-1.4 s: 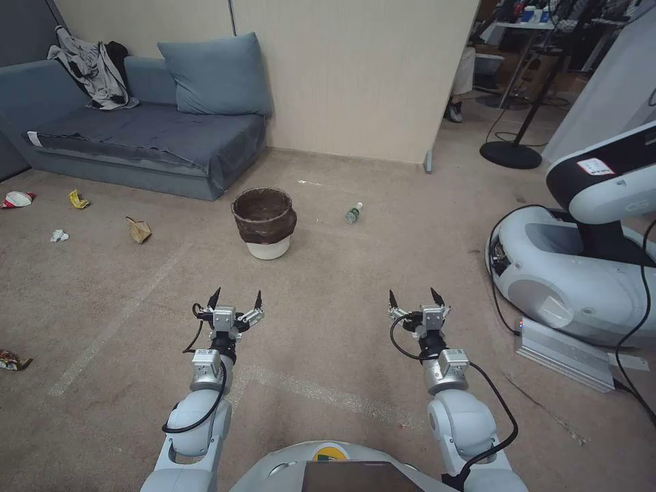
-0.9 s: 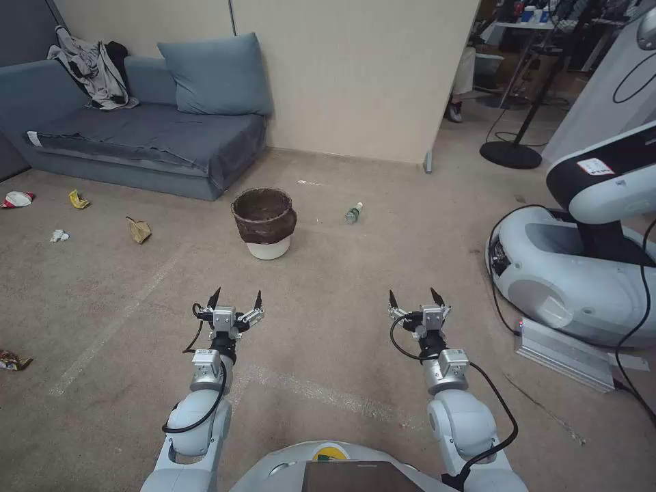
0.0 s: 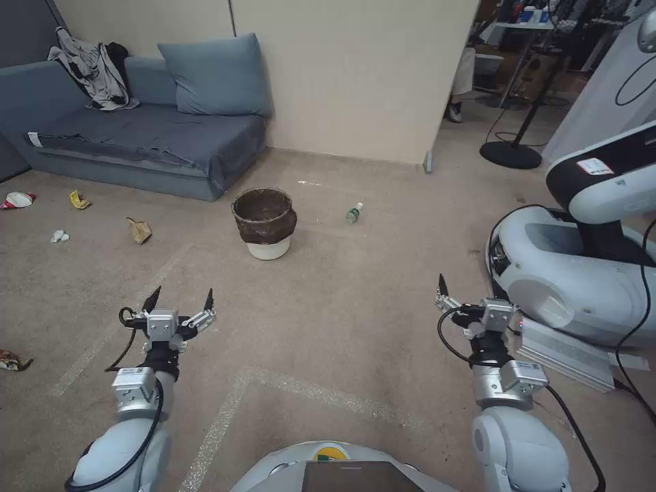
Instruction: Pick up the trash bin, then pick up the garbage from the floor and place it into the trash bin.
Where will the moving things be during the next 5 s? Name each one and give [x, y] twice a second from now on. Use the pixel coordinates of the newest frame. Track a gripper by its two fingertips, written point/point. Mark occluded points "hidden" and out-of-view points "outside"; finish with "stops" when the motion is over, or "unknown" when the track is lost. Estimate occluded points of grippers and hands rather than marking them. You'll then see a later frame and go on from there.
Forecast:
white trash bin with dark liner: [264, 223] [264, 223] [264, 223] [264, 223] [262, 233] [260, 240] [258, 249] [255, 260] [251, 274] [246, 293] [239, 318]
plastic bottle with green label: [354, 213] [354, 213] [354, 213] [354, 213] [356, 220] [357, 228] [358, 235] [359, 242] [360, 252] [363, 265] [365, 283]
robot's right gripper: [492, 284]/[441, 277] [484, 284]/[435, 280] [468, 285]/[422, 285] stops

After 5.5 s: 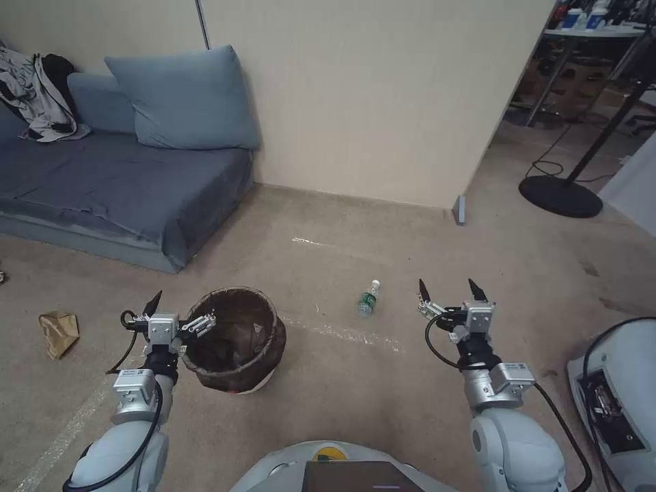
white trash bin with dark liner: [235, 339] [234, 338] [234, 338] [234, 338] [234, 338] [234, 338] [233, 338] [233, 338] [238, 337] [242, 326] [241, 305]
robot's left gripper: [162, 293]/[213, 293] [169, 288]/[217, 288] [179, 293]/[222, 294] [174, 304]/[215, 303] [171, 308]/[212, 307] [172, 313]/[212, 311] [174, 320]/[214, 318] [183, 321]/[212, 320] [197, 320]/[204, 320] [199, 304]/[201, 304] [194, 271]/[196, 271]
robot's right gripper: [468, 282]/[421, 282] [467, 282]/[421, 282] [465, 286]/[420, 285] [461, 287]/[417, 285] [459, 288]/[416, 286] [457, 289]/[415, 287] [454, 288]/[411, 286] [454, 288]/[411, 285] [455, 286]/[413, 282] [466, 282]/[423, 277] [474, 276]/[429, 271]

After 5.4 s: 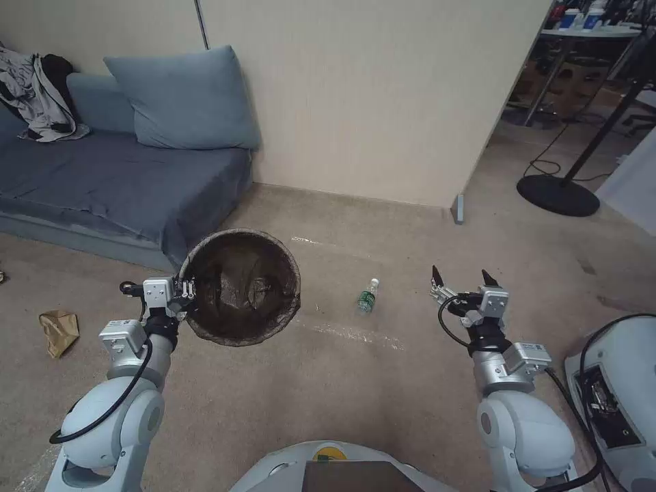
white trash bin with dark liner: [240, 288] [242, 289] [243, 290] [245, 290] [246, 289] [246, 288] [246, 288] [247, 289] [246, 298] [244, 307] [243, 316]
plastic bottle with green label: [368, 297] [368, 299] [368, 300] [369, 305] [370, 312] [372, 320] [374, 333] [376, 348] [377, 353] [378, 357] [379, 362]
robot's left gripper: [191, 264]/[193, 264] [193, 264]/[195, 264] [196, 265]/[198, 265] [197, 264]/[199, 264] [197, 264]/[199, 264] [197, 263]/[199, 262] [198, 262]/[200, 262] [199, 263]/[201, 263] [199, 266]/[201, 266] [198, 280]/[200, 280] [198, 289]/[199, 289]
robot's right gripper: [482, 274]/[435, 269] [480, 272]/[433, 268] [477, 272]/[431, 268] [475, 273]/[429, 269] [474, 272]/[428, 268] [470, 272]/[425, 268] [469, 272]/[424, 269] [469, 272]/[424, 269] [469, 280]/[425, 276] [442, 308]/[406, 299] [412, 336]/[380, 325]

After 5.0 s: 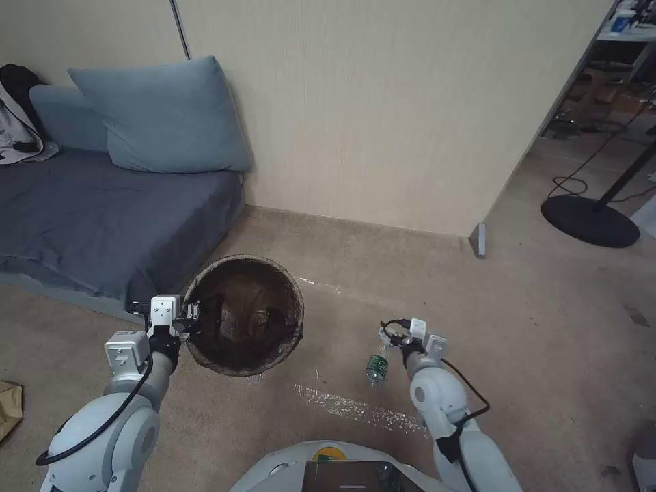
plastic bottle with green label: [379, 362] [379, 362] [379, 362] [379, 362] [379, 361] [393, 339] [411, 291] [389, 247] [322, 249] [277, 275] [255, 302]
robot's left gripper: [198, 289]/[199, 289] [199, 289]/[201, 289] [199, 289]/[201, 289] [199, 287]/[201, 287] [200, 284]/[201, 284] [200, 283]/[202, 283] [203, 286]/[205, 286] [207, 290]/[209, 290] [208, 295]/[210, 295] stops
robot's right gripper: [412, 336]/[380, 325] [402, 356]/[372, 343] [397, 366]/[367, 353] [393, 364]/[364, 350] [384, 362]/[367, 354] [388, 354]/[379, 349] [420, 277]/[409, 275] [386, 232]/[375, 236] [309, 246]/[299, 253] [263, 275]/[252, 286] [253, 287]/[236, 305]

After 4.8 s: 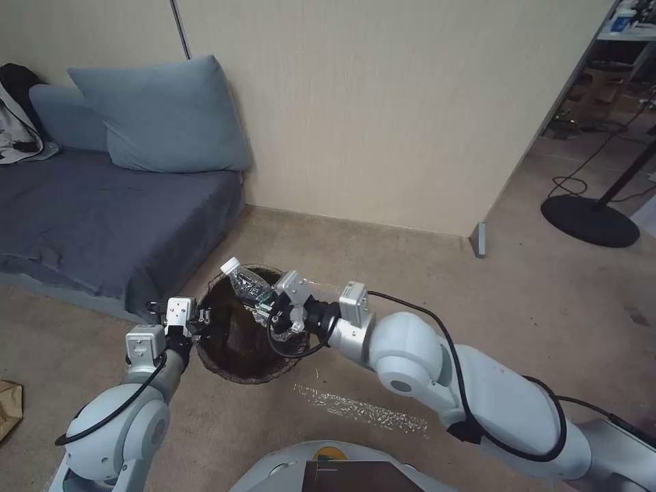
plastic bottle with green label: [256, 292] [253, 317] [252, 329] [251, 329] [249, 328] [247, 329] stops
robot's right gripper: [251, 290]/[240, 302] [261, 279]/[234, 308] [270, 262]/[234, 299] [329, 208]/[292, 233] [386, 238]/[346, 254] [447, 269]/[400, 272] [480, 286]/[429, 286] [487, 292]/[435, 292] [487, 292]/[435, 292] [483, 292]/[432, 292] [476, 292]/[426, 292]

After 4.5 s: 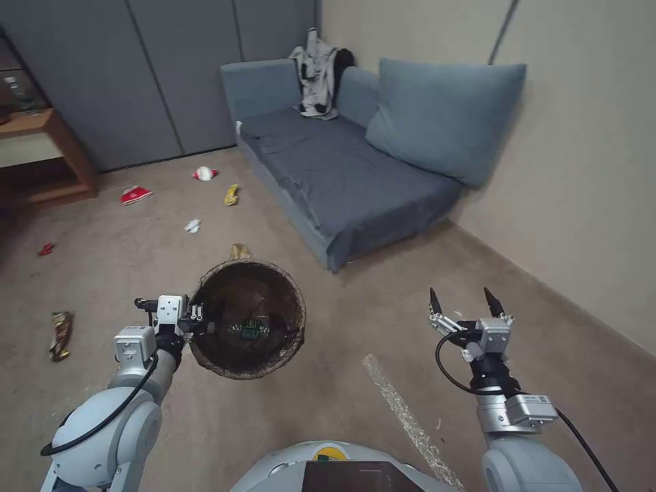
robot's right gripper: [483, 292]/[432, 292] [476, 292]/[426, 292] [471, 289]/[423, 289] [470, 289]/[422, 288] [468, 290]/[421, 289] [468, 291]/[420, 290] [464, 293]/[417, 292] [461, 293]/[415, 292] [445, 295]/[402, 294] [412, 315]/[377, 313] [401, 335]/[369, 332]

